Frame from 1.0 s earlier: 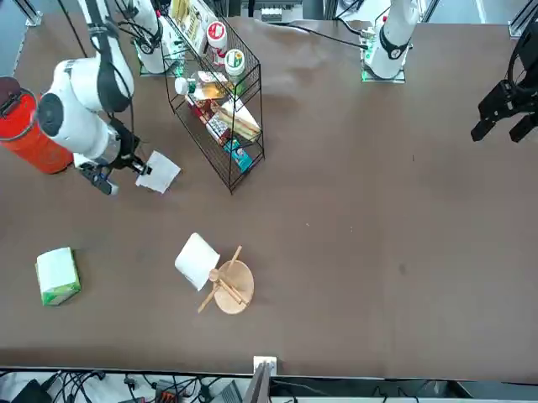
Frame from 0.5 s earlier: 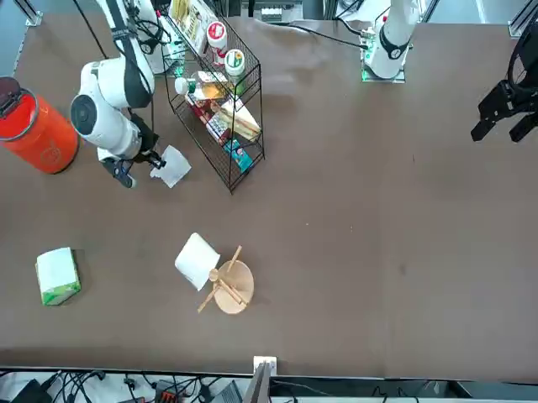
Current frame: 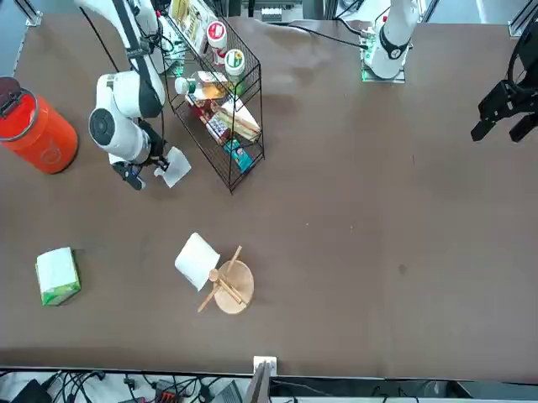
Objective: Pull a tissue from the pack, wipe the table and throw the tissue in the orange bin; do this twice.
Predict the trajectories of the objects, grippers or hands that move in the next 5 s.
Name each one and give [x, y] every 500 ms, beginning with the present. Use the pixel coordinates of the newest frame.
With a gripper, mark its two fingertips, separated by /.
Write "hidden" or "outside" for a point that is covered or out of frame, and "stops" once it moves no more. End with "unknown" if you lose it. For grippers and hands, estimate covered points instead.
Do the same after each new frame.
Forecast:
white tissue: [173, 167] [173, 168] [175, 169] [176, 169] [176, 169] [172, 168] [154, 153] [122, 141] [80, 132] [38, 122] [12, 109]
left gripper: [167, 165]/[165, 168] [169, 167]/[166, 170] [175, 171]/[173, 174] [182, 175]/[179, 178] [183, 175]/[180, 179] [166, 167]/[164, 171] [143, 154]/[140, 159] [110, 144]/[108, 149] [59, 136]/[56, 140] [8, 125]/[5, 129] outside

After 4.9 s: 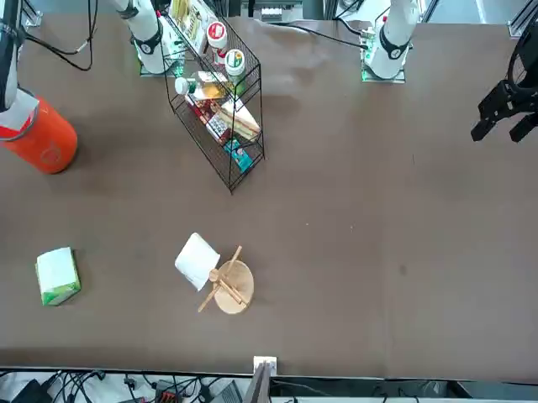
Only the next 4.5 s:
left gripper: outside outside [19, 123]/[10, 126] [18, 123]/[7, 124] [14, 129]/[2, 125] [16, 147]/[0, 146] [29, 166]/[0, 171] [34, 164]/[2, 169] [53, 139]/[20, 143] [68, 115]/[33, 117]

